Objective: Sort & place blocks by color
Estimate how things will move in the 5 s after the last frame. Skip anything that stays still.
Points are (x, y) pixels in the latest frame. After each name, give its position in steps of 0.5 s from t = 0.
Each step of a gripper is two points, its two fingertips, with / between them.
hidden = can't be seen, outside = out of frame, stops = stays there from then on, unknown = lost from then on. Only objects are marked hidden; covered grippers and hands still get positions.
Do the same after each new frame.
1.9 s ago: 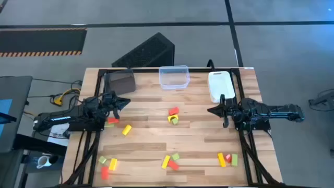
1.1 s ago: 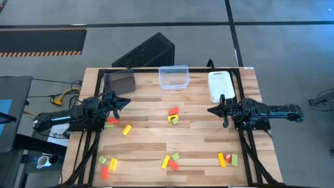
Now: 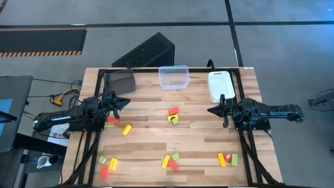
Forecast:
robot's left gripper: (131, 101)/(131, 101) (131, 101)/(131, 101) (131, 102)/(131, 102) (129, 97)/(129, 97) (131, 91)/(131, 91) (141, 86)/(142, 87) (140, 85)/(142, 92) (138, 86)/(141, 94) stops
robot's right gripper: (208, 110)/(208, 110) (208, 110)/(208, 110) (208, 110)/(208, 110) (208, 105)/(208, 105) (213, 95)/(213, 95) (193, 104)/(193, 104) (203, 132)/(204, 132) (220, 155)/(227, 150) (225, 156)/(232, 151) (225, 160)/(232, 154) (224, 161)/(230, 156)

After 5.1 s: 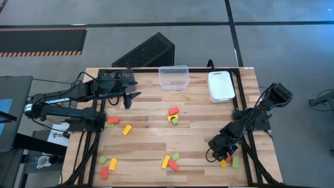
red block: (228, 159) (224, 158) (206, 113) hidden hidden (217, 92) (217, 92) hidden hidden hidden hidden
robot's left gripper: (137, 83)/(141, 92) (137, 83)/(141, 92) (137, 81)/(141, 90) (122, 77)/(128, 83) (122, 89)/(127, 94) (123, 92)/(127, 96) (127, 108)/(130, 113) (122, 120)/(127, 124) (123, 125)/(129, 130) (125, 128)/(131, 133) (131, 128)/(133, 130)
robot's right gripper: (225, 160)/(230, 156) (221, 157)/(224, 155) (209, 112)/(213, 110) (217, 87)/(221, 86) (219, 87)/(225, 85) (216, 86)/(224, 83) (187, 88)/(193, 83) (176, 105)/(180, 99) (178, 108)/(182, 101) (182, 110)/(185, 103) (183, 111)/(186, 103)

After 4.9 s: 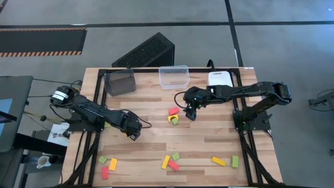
short yellow block: hidden hidden (134, 86) (128, 83) (119, 79) (121, 82) (123, 85) hidden hidden (125, 84) (125, 84)
robot's left gripper: (129, 128)/(131, 130) (138, 115)/(140, 118) (136, 95)/(138, 98) (127, 74)/(129, 77) (121, 77)/(124, 78) (120, 78)/(125, 81) (119, 77)/(125, 81) (133, 87)/(135, 94) (143, 99)/(143, 107) (133, 120)/(131, 128) (134, 122)/(132, 130)
robot's right gripper: (183, 111)/(186, 103) (182, 110)/(185, 102) (179, 106)/(183, 99) (171, 101)/(176, 96) (171, 106)/(176, 101) (171, 107)/(176, 102) (172, 108)/(177, 103) (172, 106)/(177, 100) (171, 106)/(174, 100) (175, 119)/(177, 111) (204, 147)/(209, 140)

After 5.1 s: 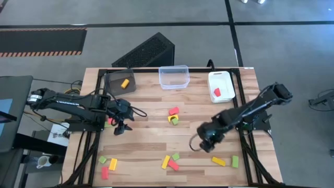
green cube: (102, 160) (102, 160) (102, 160) (102, 160) (102, 160) (102, 160) (103, 160) (103, 160) (129, 130) (142, 121) (148, 123)
robot's left gripper: (134, 121)/(132, 129) (140, 119)/(139, 127) (117, 146)/(121, 153) (104, 151)/(109, 159) (102, 154)/(106, 163) (103, 157)/(106, 165) (102, 159)/(104, 164) (107, 158)/(108, 161) (134, 128)/(135, 130) (144, 118)/(143, 120) (150, 122)/(149, 124)
robot's right gripper: (208, 151)/(214, 145) (202, 149)/(204, 140) (203, 139)/(202, 130) (189, 138)/(188, 129) (189, 140)/(189, 132) (189, 140)/(189, 132) (188, 140)/(189, 132) (186, 140)/(186, 131) (172, 137)/(169, 125) (161, 127)/(159, 114) (150, 133)/(146, 120)

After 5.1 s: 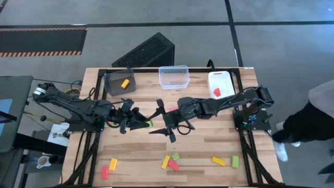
green cube: (149, 124) (148, 125) (152, 122) (170, 105) hidden hidden (170, 81) stops
robot's left gripper: (150, 123)/(149, 125) (150, 123)/(149, 125) (150, 120)/(148, 124) (135, 104)/(139, 108) (137, 103)/(142, 107) (140, 100)/(145, 103) (140, 103)/(144, 109) (141, 103)/(144, 110) (142, 104)/(144, 111) (145, 102)/(147, 109) (145, 100)/(147, 106)
robot's right gripper: (149, 133)/(145, 120) (147, 131)/(144, 121) (150, 126)/(149, 121) (169, 109)/(169, 104) (171, 84)/(173, 81) (173, 76)/(176, 73) (174, 83)/(177, 80) (178, 113)/(180, 108) (197, 142)/(200, 138) (219, 149)/(222, 147) (225, 145)/(232, 143)

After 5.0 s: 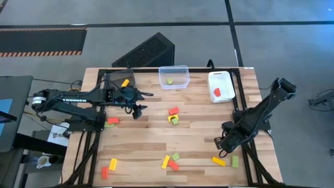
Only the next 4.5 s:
long yellow block: (219, 161) (219, 161) (219, 161) (219, 161) (219, 161) (219, 161) (205, 144) (188, 122) (171, 104) (154, 86)
robot's left gripper: (145, 100)/(147, 106) (145, 98)/(147, 105) (145, 97)/(148, 104) (145, 98)/(147, 104) (144, 98)/(147, 104) (144, 98)/(147, 104) (145, 95)/(148, 102) (135, 81)/(138, 87) (122, 78)/(127, 83) (120, 86)/(125, 90)
robot's right gripper: (225, 145)/(232, 143) (223, 146)/(232, 144) (222, 152)/(232, 151) (216, 160)/(224, 157) (213, 165)/(220, 159) (216, 163)/(219, 159) (204, 149)/(207, 146) (185, 124)/(187, 121) (173, 96)/(175, 94) (156, 81)/(157, 80)

